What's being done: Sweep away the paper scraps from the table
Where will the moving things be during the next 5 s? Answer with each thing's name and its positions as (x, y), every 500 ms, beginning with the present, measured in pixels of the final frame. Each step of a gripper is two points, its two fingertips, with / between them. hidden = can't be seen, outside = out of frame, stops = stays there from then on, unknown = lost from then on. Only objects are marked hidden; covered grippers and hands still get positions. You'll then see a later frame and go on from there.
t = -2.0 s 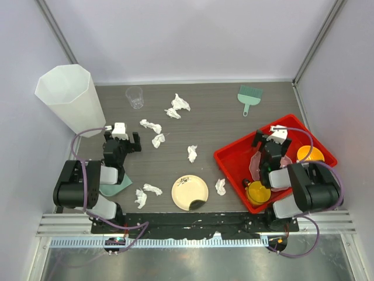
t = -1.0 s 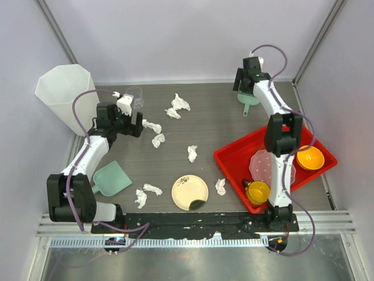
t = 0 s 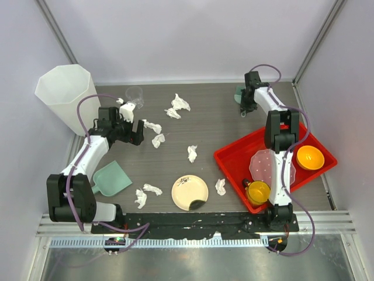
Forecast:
green hand brush: (245, 98) (218, 104) (183, 116) (164, 127) (160, 134) (160, 141) (166, 151) (167, 153) (166, 154) (166, 156) (175, 146)
robot's left gripper: (126, 132)/(143, 138) (148, 122)/(160, 133) (160, 105)/(159, 128) (157, 121)/(149, 141) (153, 133)/(152, 134) (158, 141)/(158, 142) (163, 151)/(163, 153) (163, 152)/(163, 154) (163, 153)/(163, 154) (163, 154)/(163, 156) (149, 130)/(159, 146)
robot's right gripper: (243, 113)/(244, 113) (224, 118)/(227, 118) (185, 130)/(188, 130) (172, 142)/(174, 141) (169, 141)/(172, 140) (189, 123)/(199, 109) (179, 137)/(185, 123) (176, 140)/(177, 134) (177, 144)/(178, 140) (176, 144)/(176, 143) (181, 137)/(181, 136)

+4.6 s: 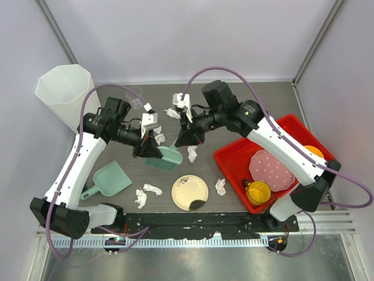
green hand brush: (166, 156) (178, 144) (180, 141) (182, 144) (183, 145) (182, 147) (176, 149) (152, 186) (150, 189) (153, 164) (162, 142)
green dustpan: (109, 180) (109, 180) (109, 180) (109, 180) (109, 180) (109, 180) (112, 179) (100, 148) (100, 146) (110, 165) (118, 179)
bent white paper scrap: (141, 198) (141, 198) (141, 198) (141, 198) (141, 198) (141, 198) (141, 198) (141, 198) (141, 198) (146, 180) (149, 167)
oblong white paper scrap: (153, 189) (153, 189) (153, 189) (153, 189) (153, 189) (153, 189) (153, 189) hidden hidden hidden (160, 167)
robot's left gripper: (163, 154)/(163, 156) (140, 128)/(153, 145) (90, 168)/(102, 183) (87, 178)/(94, 192) (88, 185)/(94, 198) (90, 188)/(95, 200) (93, 192)/(94, 193) (83, 164)/(86, 166) (83, 164)/(87, 166) (90, 179)/(92, 182) (96, 186)/(97, 190)
robot's right gripper: (176, 145)/(176, 143) (184, 135)/(184, 134) (186, 134)/(187, 133) (187, 137)/(188, 136) (188, 138)/(189, 136) (188, 140)/(188, 139) (185, 140)/(186, 139) (153, 176)/(153, 174) (148, 175)/(148, 174) (156, 153)/(156, 152) (166, 134)/(167, 134)

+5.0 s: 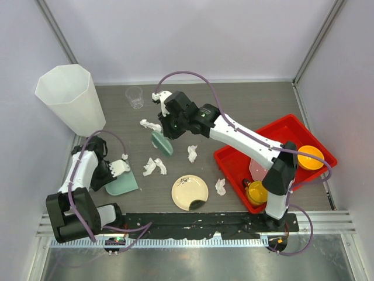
green hand brush: (163, 141) (150, 155) (140, 154) (150, 114) (183, 109) (189, 123) (188, 129) (186, 134) (186, 137) stops
green dustpan: (118, 179) (123, 180) (129, 169) (134, 147) (124, 110) (98, 81) (67, 74) (50, 72) (39, 72) (40, 71) (44, 67)
bent white paper scrap: (150, 167) (138, 177) (129, 174) (131, 152) (122, 115) (99, 85) (70, 77) (57, 74) hidden hidden hidden
oblong white paper scrap: (161, 166) (147, 173) (136, 172) (138, 151) (128, 113) (105, 82) (75, 72) (58, 70) hidden hidden hidden
compact white paper scrap: (158, 140) (152, 147) stops
robot's left gripper: (96, 186)/(97, 190) (103, 186)/(104, 190) (110, 182)/(112, 185) (119, 164)/(122, 167) (111, 130)/(115, 132) (94, 104)/(99, 105) (67, 96)/(72, 96) (42, 98)/(48, 98) (38, 99)/(43, 101) (25, 90)/(28, 94) (19, 78)/(21, 82)
robot's right gripper: (166, 134)/(167, 134) (156, 145)/(157, 144) (140, 149)/(142, 148) (154, 107)/(155, 106) (194, 101)/(196, 101) (194, 119)/(196, 119) (193, 123)/(195, 123) (192, 128)/(193, 128) (192, 130)/(193, 130) stops

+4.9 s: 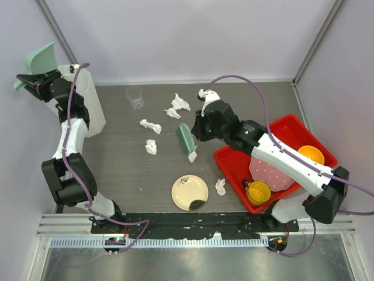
green hand brush: (188, 138) (193, 136) (192, 136) (170, 132) (155, 136) (144, 142) (170, 125) (197, 133) (182, 143) (171, 141) (193, 111)
green dustpan: (39, 64) (75, 86) (110, 128) (122, 164) (123, 166) (127, 162) (138, 160) (148, 161) (152, 162) (155, 160) (158, 145)
compact white paper scrap: (151, 148) (151, 148) (151, 148) (151, 148) (147, 149) (130, 160) (134, 162) (144, 163) (148, 164) (151, 162) (154, 147)
pointed white paper scrap: (192, 153) (192, 153) (192, 153) (192, 153) (192, 153) (192, 153) (192, 153) (192, 153) (166, 164) (154, 167) (156, 154)
robot's left gripper: (19, 78)/(21, 82) (15, 81)/(22, 84) (97, 151)/(101, 155) (101, 181)/(103, 184) (103, 174)/(105, 177) (107, 171)/(109, 173) (119, 168)/(121, 171) (131, 166)/(132, 169) (134, 166)/(135, 170) (135, 167)/(137, 170) (140, 160)/(142, 163)
robot's right gripper: (194, 131)/(195, 131) (193, 129)/(194, 128) (198, 129)/(199, 129) (167, 124)/(168, 123) (162, 127)/(163, 126) (142, 136)/(143, 136) (167, 116)/(169, 116) (207, 122)/(208, 122) (188, 137)/(189, 137) (172, 138)/(173, 138) (199, 103)/(200, 102)

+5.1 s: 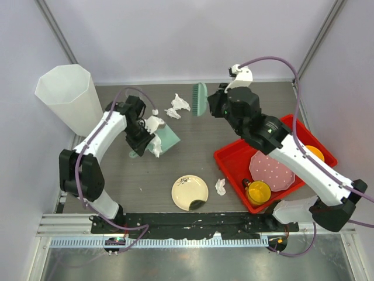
green hand brush: (202, 100) (210, 112) (207, 120) (204, 124) (202, 126) (201, 127) (200, 129) (199, 152) (217, 183) (221, 181) (198, 156)
green dustpan: (159, 140) (127, 93) (88, 76) (62, 74) (34, 73) (38, 70) (42, 64) (51, 59) (98, 103) (118, 136) (120, 151)
compact white paper scrap: (155, 142) (124, 99) (89, 82) (72, 81) hidden hidden hidden hidden hidden hidden hidden
pointed white paper scrap: (157, 149) (130, 106) (97, 86) (78, 85) (68, 91) hidden hidden hidden hidden hidden hidden
small white paper scrap: (220, 187) (220, 187) (220, 187) (220, 187) (220, 187) (220, 187) (220, 187) (220, 187) (220, 187) (214, 178) (193, 155)
robot's left gripper: (140, 152)/(142, 154) (113, 110)/(117, 112) (81, 97)/(86, 98) (58, 97)/(64, 98) (34, 99)/(40, 100) (23, 89)/(28, 92) (23, 79)/(25, 82) (21, 75)/(28, 78) (90, 127)/(94, 130) (102, 154)/(105, 157) (102, 163)/(105, 166)
robot's right gripper: (210, 98)/(211, 98) (216, 110)/(218, 110) (212, 117)/(213, 117) (210, 120)/(211, 120) (208, 121)/(209, 121) (207, 122)/(208, 122) (206, 123)/(208, 123) (202, 138)/(204, 138) (218, 176)/(220, 175) (221, 174)/(222, 173) (195, 146)/(196, 145)

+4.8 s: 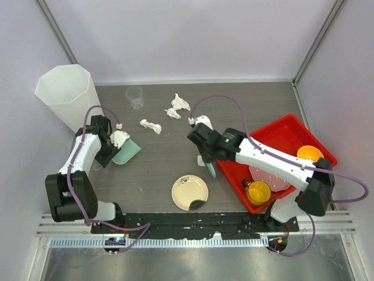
green hand brush: (209, 164) (174, 139) (151, 114) (147, 116) (153, 130) (171, 127) (190, 116) (173, 124) (173, 124) (173, 124) (167, 124)
green dustpan: (120, 150) (121, 153) (120, 155) (119, 154) (121, 153) (127, 152) (135, 152) (136, 149) (138, 148) (138, 148) (135, 143)
small white paper scrap: (202, 160) (173, 146) (163, 141) stops
long twisted white paper scrap: (151, 126) (151, 126) (151, 126) (152, 126) (159, 129) (164, 132) (164, 132) (161, 132) (160, 132) (160, 132) (155, 131)
robot's left gripper: (102, 163)/(105, 166) (103, 165)/(105, 168) (101, 166)/(104, 169) (100, 167)/(103, 169) (101, 160)/(104, 163) (108, 159)/(110, 162) (116, 154)/(117, 157) (117, 153)/(119, 159) (115, 151)/(120, 161) (115, 155)/(120, 163) (117, 159)/(118, 160)
robot's right gripper: (208, 156)/(209, 155) (171, 135)/(172, 134) (154, 104)/(155, 103) (152, 106)/(153, 106) (168, 124)/(169, 124) (177, 111)/(178, 111) (192, 110)/(194, 109) (173, 116)/(174, 116) (174, 116)/(175, 116) (173, 117)/(175, 116) (169, 117)/(171, 116)

